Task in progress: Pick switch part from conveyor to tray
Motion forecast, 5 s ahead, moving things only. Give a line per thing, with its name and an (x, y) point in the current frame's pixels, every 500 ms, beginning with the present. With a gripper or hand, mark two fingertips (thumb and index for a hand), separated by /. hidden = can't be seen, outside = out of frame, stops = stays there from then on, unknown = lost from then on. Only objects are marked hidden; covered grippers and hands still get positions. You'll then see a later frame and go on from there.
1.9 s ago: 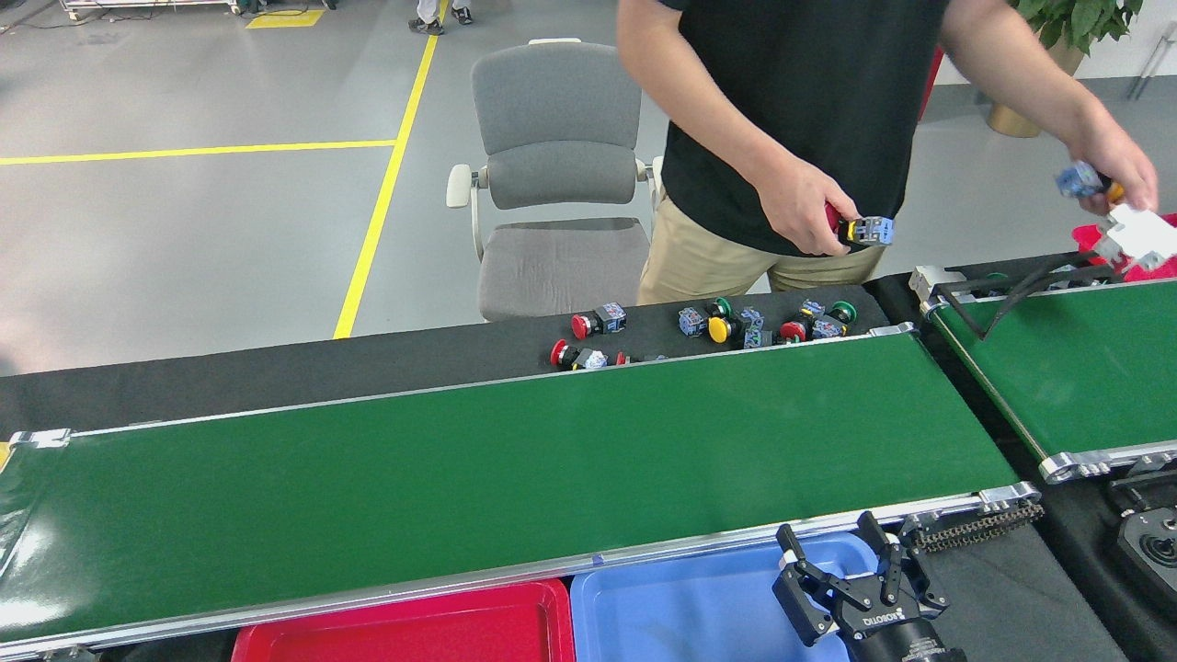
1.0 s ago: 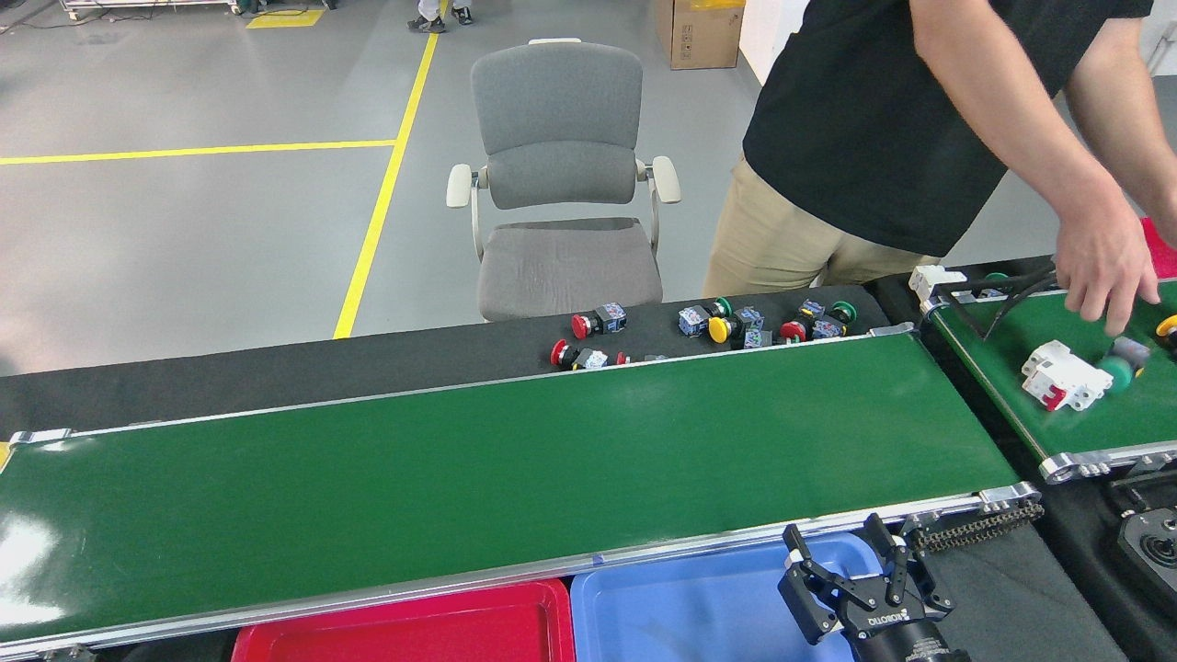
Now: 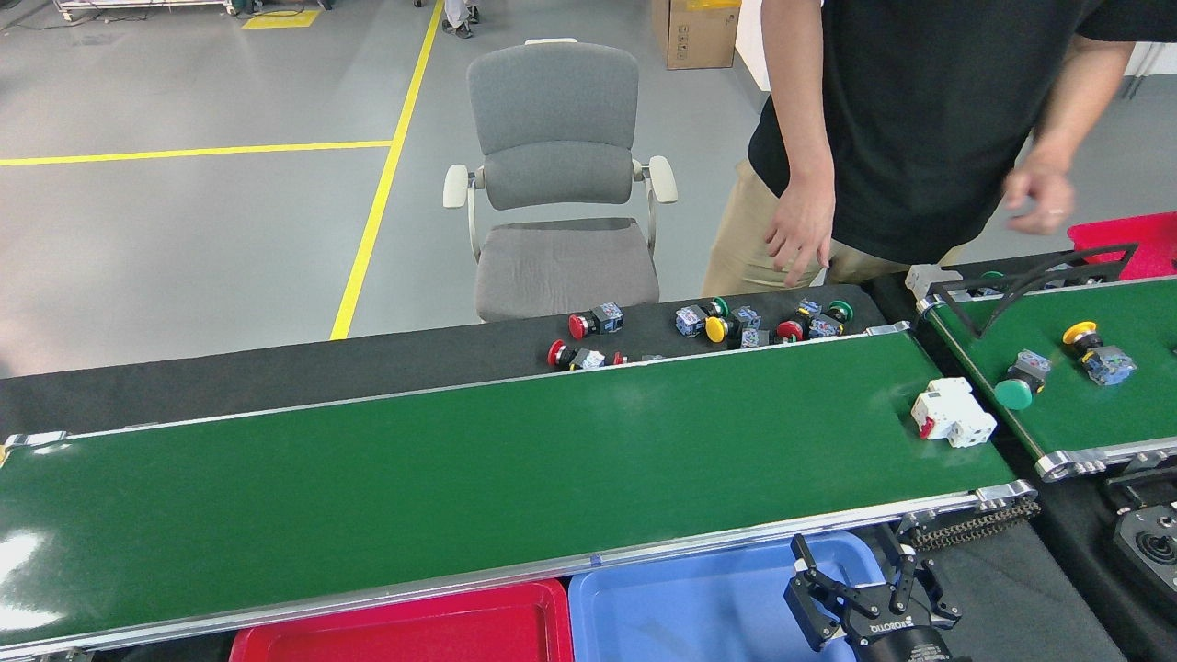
white circuit breaker: (953, 412) (916, 416) (877, 420) (844, 425) (804, 419) (756, 405) (736, 530) (753, 598) (762, 622) (764, 623) hidden
green push-button switch: (1023, 379) (952, 386) (898, 388) (866, 391) (840, 392) (804, 392) (767, 397) (751, 405) (728, 411) (696, 414) (664, 416)
yellow push-button switch: (1098, 355) (1050, 356) (1002, 360) (925, 393) (886, 407) (849, 411) (811, 416) (792, 425) (769, 432) (737, 436) (704, 439)
red push-button switch: hidden (1159, 356) (1122, 364) (1083, 372) (1048, 379) (960, 404) (897, 417) (883, 429) (861, 438) (829, 442) (798, 448)
red push-button switch: (800, 324) (806, 326) hidden (1160, 366) (1137, 373) (1089, 378) (1043, 381) (985, 409) (935, 422) (898, 426) (869, 432)
green push-button switch: (831, 320) hidden hidden hidden (1170, 392) (1133, 390) (1087, 394) (1063, 410) (1001, 417) (951, 421) (923, 429)
green push-button switch: hidden hidden hidden hidden hidden (1170, 353) (1148, 357) (1132, 373) (1105, 385) (1065, 391) (983, 401)
yellow push-button switch: (732, 326) (726, 324) (725, 324) (726, 324) (731, 325) (728, 326) (721, 329) (939, 237) hidden hidden hidden
hand on the left: (826, 263)/(793, 283) (887, 311)/(873, 333) (1125, 320)/(1105, 336) (940, 247)/(926, 270) (906, 259)/(889, 269) (805, 302)/(756, 317) (765, 314)/(690, 336) (962, 209)/(937, 263) outside (761, 239)/(741, 259) (696, 307)/(652, 322)
hand on the right: (1010, 202)/(1021, 226) (943, 257)/(975, 276) outside (1092, 208)/(1107, 228) (956, 249)/(991, 275) outside (1096, 206)/(1136, 234) (1028, 190)/(1048, 222) outside (1061, 285)/(1103, 291) (1058, 266)/(1101, 280)
robot's right gripper: (879, 530)/(801, 542) (881, 512)/(804, 522) (914, 466)/(838, 471) (911, 444)/(837, 447) (816, 414)/(796, 416) (766, 396)/(765, 397) (767, 527)/(729, 565) (821, 525)/(752, 551) (829, 474)/(751, 487) (803, 451)/(728, 462) (731, 428)/(661, 442)

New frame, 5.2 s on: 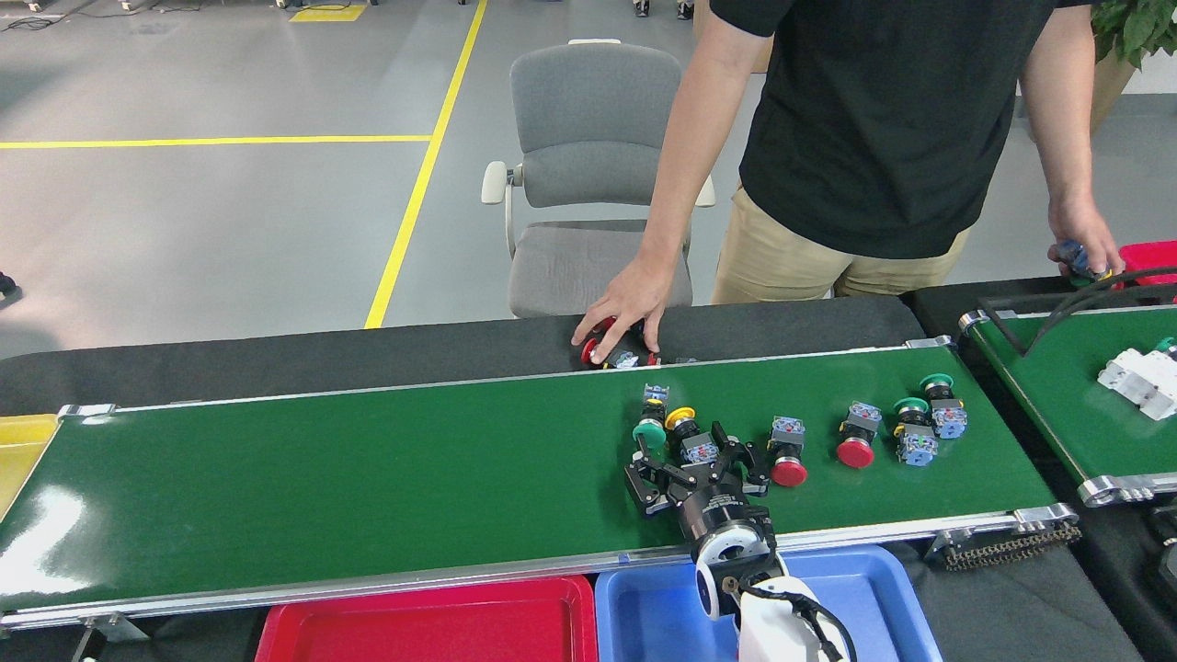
green push-button switch: (653, 416) (609, 413) (484, 511) (331, 658) hidden hidden hidden hidden hidden hidden hidden
yellow push-button switch: (691, 440) (636, 440) (556, 518) (467, 638) hidden hidden hidden hidden hidden hidden hidden
red push-button switch: (787, 451) (749, 455) (708, 457) (669, 461) (627, 465) (592, 468) (555, 472) (517, 476) (469, 481) (413, 491) (373, 497)
red push-button switch: (859, 434) (821, 438) (783, 439) (745, 443) (704, 446) (670, 450) (635, 454) (599, 457) (553, 460) (498, 468) (458, 474)
green push-button switch: (914, 432) (878, 434) (840, 435) (802, 439) (761, 441) (729, 446) (695, 451) (644, 462) (579, 476) hidden hidden
green push-button switch: (943, 406) (911, 410) (874, 411) (838, 414) (799, 415) (768, 421) (735, 422) (703, 420) (663, 420) (611, 424) (573, 428)
white circuit breaker: (1144, 383) (1102, 385) (1044, 390) (982, 405) (930, 414) (900, 422) (867, 427) (833, 431) (788, 432) (734, 432) (696, 436)
green push-button switch: (1171, 353) (1141, 366) (1096, 371) (1038, 385) (966, 415) (932, 426) (900, 430) (867, 433) (822, 434) (768, 433) (731, 433)
yellow push-button switch: hidden hidden (1155, 350) (1119, 355) (1070, 355) (1047, 369) (1001, 389) (920, 405) (880, 404) (826, 402) (789, 404)
green push-button switch: hidden hidden hidden hidden (1118, 360) (1099, 370) (1067, 378) (1009, 389) (931, 397) (876, 389) (841, 390)
red push-button switch: hidden hidden hidden hidden (1173, 371) (1158, 383) (1126, 391) (1071, 403) (988, 412) (911, 408) (868, 410)
red push-button switch: hidden hidden hidden hidden hidden hidden hidden (1151, 380) (1100, 380) (1029, 374) (948, 403)
red push-button switch: hidden hidden hidden hidden hidden hidden hidden hidden (1149, 377) (1088, 373) (1040, 377)
green push-button switch: (1076, 261) (1041, 235) (1046, 226) (1063, 210) hidden hidden hidden hidden (1155, 343) (1101, 339) (1061, 342)
hand on the left: (655, 349)/(596, 360) (627, 347)/(598, 356) (702, 296)/(676, 307) (902, 234)/(880, 253) (1098, 244)/(1082, 266) (1111, 167)/(1100, 204) outside (769, 286)/(742, 303) (814, 337)/(777, 352) (1086, 298)/(1062, 324) (1043, 223)/(1026, 257)
hand on the right: (1056, 254)/(1100, 274) (1016, 228)/(1028, 251) (1024, 226)/(1039, 251) (1043, 221)/(1067, 243) outside outside outside (1067, 282)/(1111, 288) (1061, 272)/(1098, 282) (1124, 209)/(1152, 222) (1141, 202)/(1169, 214)
robot's left gripper: (1, 650)/(100, 640) outside/(97, 632) outside/(97, 629) outside/(97, 629) outside/(98, 630) (19, 632)/(116, 625) (21, 630)/(117, 623) (61, 602)/(154, 602) (259, 535)/(333, 567) (284, 529)/(360, 558) (332, 511)/(405, 534)
robot's right gripper: (713, 427)/(646, 440) (636, 429)/(635, 429) (527, 509)/(516, 519) (496, 567)/(442, 652) (763, 514)/(686, 523) (769, 466)/(691, 473) (742, 450)/(668, 457) (686, 444)/(680, 445) (573, 505)/(504, 557) (594, 510)/(528, 562) (721, 498)/(643, 511)

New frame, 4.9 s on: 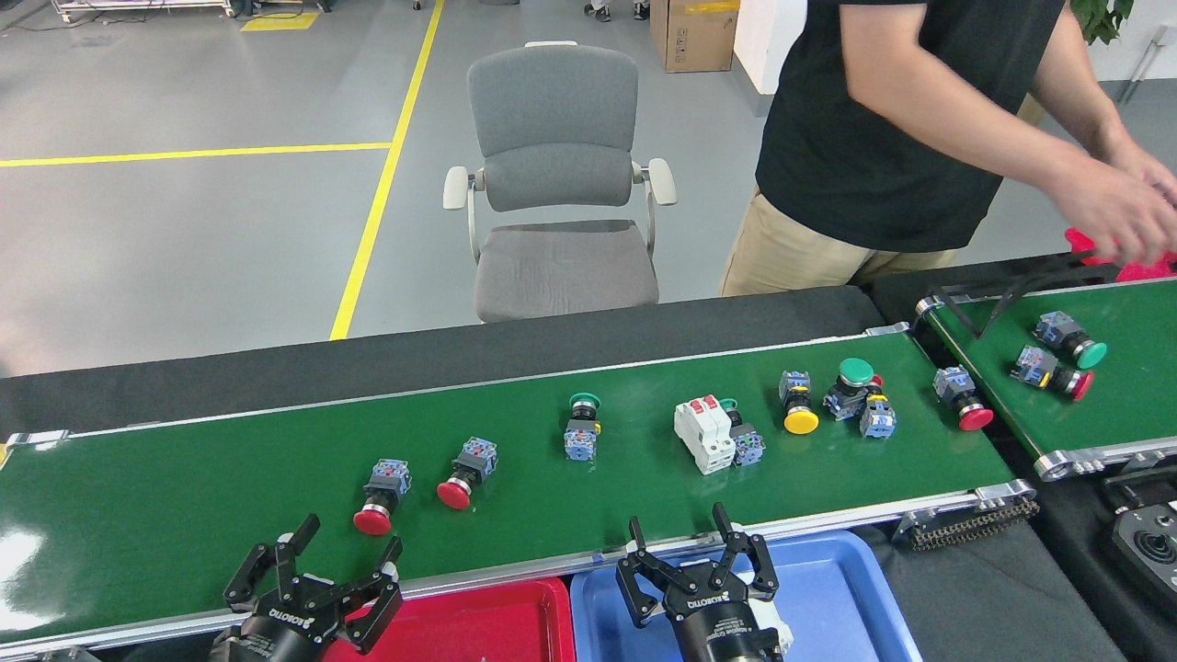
white circuit breaker: (750, 616) (756, 616) (777, 620) (792, 627) (788, 627) (787, 627) (787, 627) (794, 629) (809, 633) stops
red push-button switch: (383, 496) (348, 498) (363, 501) (426, 657) (417, 658) (416, 658) (416, 658) (422, 657) (435, 655) stops
red push-button switch: (467, 473) (434, 476) (424, 472) (414, 471) (368, 476) (329, 479) (288, 480) (278, 483) (329, 532) (394, 641) (392, 651)
green push-button switch: hidden (488, 660) (508, 658) (518, 658) (517, 658) (517, 658) (517, 658) (522, 658) (532, 657) (535, 657) hidden
green push-button switch: (581, 427) (552, 430) (544, 432) (532, 431) (489, 435) (452, 437) (411, 439) (384, 436) (368, 430) (335, 429) (293, 432)
white circuit breaker: (704, 434) (675, 440) (666, 445) (673, 455) (670, 623) (669, 655) (669, 657) (676, 657) (688, 658) hidden (690, 657)
green push-button switch: (739, 432) (709, 436) (695, 426) (683, 414) (642, 415) (606, 417) (567, 419) (539, 420) (522, 417) (488, 417) (445, 419)
yellow push-button switch: (796, 403) (770, 409) (765, 418) (756, 425) (715, 426) (680, 428) (639, 430) (611, 431) (592, 432) (558, 432) (512, 432)
green push-button switch: (848, 388) (822, 394) (818, 407) (809, 416) (769, 417) (731, 419) (691, 421) (661, 422) (644, 425) (609, 425) (535, 435)
red push-button switch: (875, 408) (850, 414) (846, 427) (837, 436) (796, 437) (759, 439) (718, 441) (690, 443) (674, 443) (647, 438) (497, 619)
red push-button switch: (962, 399) (912, 414) (910, 431) (905, 443) (864, 445) (829, 447) (788, 448) (760, 448) (747, 445) (718, 440) (673, 440)
red push-button switch: (1052, 373) (1009, 388) (973, 452) (966, 467) (925, 469) (888, 470) (845, 472) (816, 477) (797, 484) (759, 484) (712, 482)
green push-button switch: (1070, 340) (1038, 348) (1054, 369) (1047, 393) (1008, 429) (972, 435) (933, 437) (906, 443) (892, 453) (858, 456) (811, 453)
red push-button switch: hidden hidden hidden hidden (1155, 436) (1119, 439) (1009, 452) (969, 463) (956, 475) (920, 478) (874, 475)
red push-button switch: hidden hidden hidden hidden (1160, 383) (1130, 387) (1090, 393) (1032, 427) (1017, 450) (983, 454) (938, 449)
hand on the left: (1173, 221)/(1155, 261) (714, 228)/(701, 247) (791, 239)/(774, 257) (819, 237)/(802, 255) (823, 253)/(805, 273) (818, 254)/(799, 274) (818, 257)/(800, 277) (831, 261)/(813, 281) (856, 268)/(837, 288) (864, 272)/(844, 292) (891, 115)/(881, 132)
hand on the right: (1131, 193)/(1166, 206) (1165, 224)/(1174, 235) (1126, 224)/(1148, 234) outside outside outside outside outside outside outside outside
robot's left gripper: (328, 523)/(402, 548) (336, 494)/(392, 506) (382, 493)/(384, 494) (387, 627)/outside (144, 629)/(234, 633) (212, 533)/(291, 553) (234, 492)/(302, 509) (278, 480)/(286, 482) (313, 559)/(372, 605) (238, 561)/(311, 585) (161, 541)/(240, 551)
robot's right gripper: (714, 507)/(637, 522) (717, 465)/(642, 479) (688, 445)/(659, 449) (669, 447)/(668, 448) (728, 588)/(662, 648) (808, 538)/(727, 548) (762, 470)/(683, 477) (736, 455)/(660, 464) (709, 439)/(689, 441) (657, 437)/(656, 437) (549, 547)/(484, 615)

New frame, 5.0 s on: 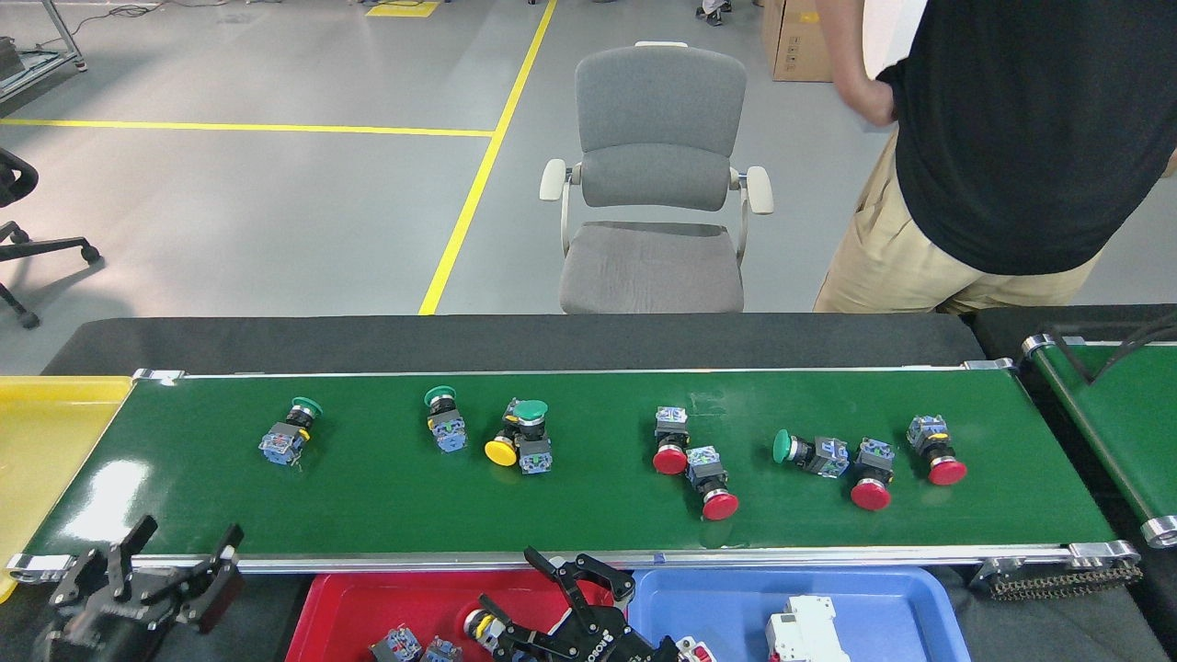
white circuit breaker: (806, 633) (778, 622) (765, 622) (783, 623) (807, 633) (807, 634) (810, 636) (793, 630) (774, 622) (763, 622) (764, 622)
red push-button switch: (392, 651) (364, 658) (355, 660) (372, 657) (394, 653) hidden hidden hidden hidden hidden hidden
green push-button switch: hidden (506, 660) (498, 660) (513, 660) (533, 657) (530, 658) hidden (528, 658) hidden hidden hidden
green push-button switch: (291, 432) (205, 458) (150, 472) (214, 495) (380, 637) (410, 638) (413, 638) (396, 648) (378, 655) stops
white circuit breaker: (690, 657) (656, 653) (650, 651) (666, 653) (685, 657) (683, 658) (691, 658) hidden (682, 656) stops
green push-button switch: (443, 419) (366, 434) (313, 445) (302, 438) (306, 422) (271, 422) (242, 419) (177, 435) (99, 457) (35, 474) (7, 476)
yellow push-button switch: (509, 432) (431, 451) (379, 458) (366, 452) (365, 440) (329, 441) (299, 439) (237, 451) (166, 462) (140, 443) (159, 438)
green push-button switch: (532, 436) (455, 445) (400, 453) (386, 448) (385, 438) (347, 437) (316, 435) (253, 447) (179, 462) (151, 469) (171, 465)
red push-button switch: (489, 629) (436, 646) (428, 649) (445, 642) (472, 637) (472, 637) (468, 637) (446, 645) (424, 651) (412, 655) (414, 654)
red push-button switch: (671, 440) (596, 441) (543, 444) (531, 444) (527, 442) (489, 442) (458, 442) (398, 450) (326, 462) (270, 474) (240, 479)
red push-button switch: (710, 482) (637, 480) (584, 483) (565, 485) (559, 486) (519, 486) (486, 486) (423, 493) (352, 506) (294, 517) (261, 522)
green push-button switch: (809, 452) (732, 443) (681, 443) (667, 450) (662, 455) (614, 459) (586, 470) (525, 476) (455, 482) (399, 491) (365, 495)
red push-button switch: (872, 474) (793, 460) (740, 458) (728, 467) (731, 478) (628, 517) (507, 610) (507, 624) (487, 631) (474, 634) (477, 634)
red push-button switch: (936, 449) (856, 432) (801, 429) (791, 439) (792, 452) (754, 452) (722, 455) (663, 453) (595, 454) (542, 458) (507, 462)
hand on the left: (892, 107)/(883, 123) (843, 86)/(834, 99) (812, 85)/(801, 99) (842, 69)/(831, 82) (867, 132)/(855, 145) (852, 179)/(833, 193) (760, 190)/(752, 206) (620, 235)/(613, 253) (548, 260)/(545, 278) (520, 263)/(517, 280) (518, 267)/(514, 285)
hand on the right: outside (1109, 83)/(1102, 99) outside (1100, 77)/(1092, 97) outside (1078, 250)/(1076, 268) (995, 276)/(986, 293) (879, 278)/(872, 296) outside outside outside
robot's left gripper: (162, 532)/(241, 543) (166, 481)/(237, 483) (131, 485)/(177, 477) (225, 473)/(233, 474) (343, 590)/(395, 654) (186, 575)/(266, 595) (208, 476)/(284, 495) (199, 480)/(272, 491) (144, 479)/(221, 477) (139, 473)/(185, 467) (172, 469)/(194, 468)
robot's right gripper: (548, 548)/(483, 618) (719, 494)/(641, 514) (763, 504)/(684, 508) (775, 481)/(696, 480) (758, 463)/(744, 462) (629, 486)/(617, 491) (544, 541)/(477, 610) (764, 528)/(680, 537) (781, 542)/(696, 546) (779, 526)/(694, 530) (776, 524)/(692, 529)

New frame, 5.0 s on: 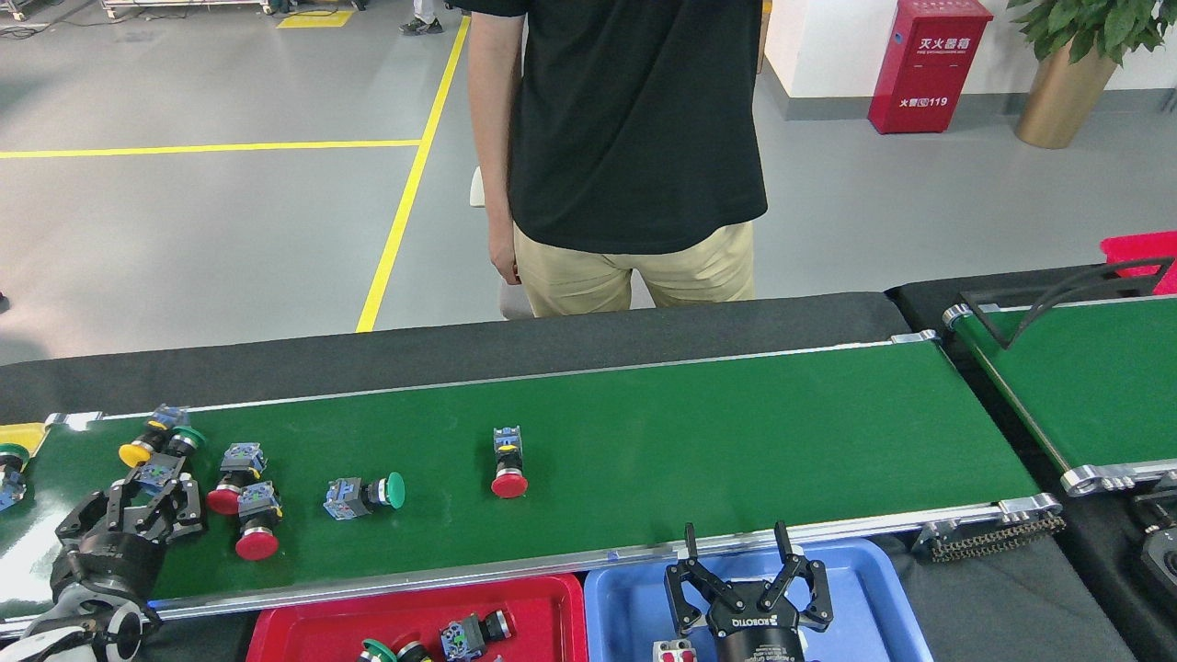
yellow push-button switch: (153, 436) (256, 487) (223, 501) (180, 508) (154, 504) (98, 517) (31, 534) (7, 537) hidden hidden hidden
green push-button switch: (165, 462) (292, 553) (364, 606) (423, 623) (435, 620) (424, 623) (411, 628) (408, 629) (418, 626) stops
red push-button switch: (414, 655) (426, 652) (431, 653) (436, 655) (446, 655) (437, 655) (426, 656) (423, 657) (431, 657) stops
red push-button switch: (235, 478) (322, 519) (308, 549) (261, 555) (228, 552) (172, 565) (103, 575) (57, 583) (148, 561) (305, 633) hidden
red push-button switch: (258, 520) (342, 588) (379, 633) (371, 634) (379, 629) (369, 634) (358, 640) (355, 640) (363, 637) stops
green push-button switch: (364, 495) (376, 502) (351, 516) (307, 520) (276, 519) (221, 530) (156, 547) (109, 534) (133, 492) (116, 482) (69, 490)
red push-button switch: (508, 462) (483, 463) (446, 467) (405, 473) (377, 471) (324, 479) (261, 493) (219, 500) (197, 497) (161, 498) (113, 505)
hand on the left: (517, 267)/(513, 285) (533, 267)/(530, 285) (533, 267)/(530, 285) (533, 267)/(530, 285) (558, 261)/(549, 276) (463, 279)/(452, 294) (342, 324)/(330, 335) (340, 306)/(329, 319) (354, 282)/(342, 297) (284, 308)/(275, 323) (241, 335)/(226, 344)
hand on the right: outside outside outside (664, 81)/(673, 114) (805, 254)/(818, 250) (719, 296)/(733, 297) (585, 301)/(598, 303) (570, 291)/(581, 298) (568, 299)/(580, 308) (528, 286)/(539, 294) (479, 287)/(490, 295)
robot's left gripper: (168, 469)/(190, 467) (303, 560)/(325, 576) (322, 612)/outside (156, 610)/(245, 623) outside (116, 619)/(210, 617) (82, 601)/(173, 589) (51, 584)/(131, 567) (154, 564)/(163, 564) (268, 646)/outside outside
robot's right gripper: (776, 524)/(692, 529) (841, 494)/(752, 496) (860, 489)/(770, 492) (865, 486)/(775, 489) (876, 483)/(786, 486) (866, 467)/(776, 472) (856, 466)/(767, 473) (852, 467)/(763, 474) (846, 474)/(758, 481) stops

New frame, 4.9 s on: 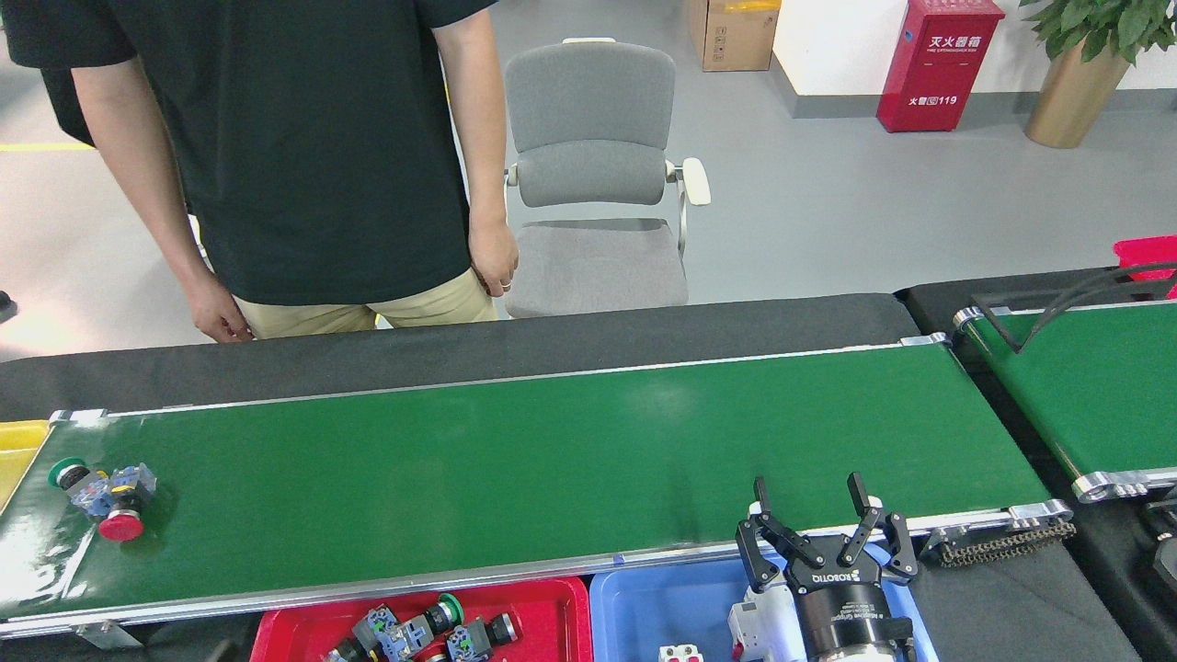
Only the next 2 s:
green push-button switch: (85, 487) (29, 497) (6, 506) hidden hidden
red push-button switch: (127, 502) (76, 513) (28, 518) (4, 515) hidden
hand on the left: (246, 333)/(232, 342) (226, 340)/(209, 349) (220, 342)/(202, 351) (213, 342)/(195, 351) (204, 333)/(188, 348)
hand on the right: (486, 287)/(497, 294) (462, 287)/(473, 296) (458, 289)/(469, 298) stops
robot's left gripper: (229, 654)/outside outside outside stops
robot's right gripper: (850, 476)/(762, 483) (897, 481)/(810, 486) (943, 513)/(858, 521) stops

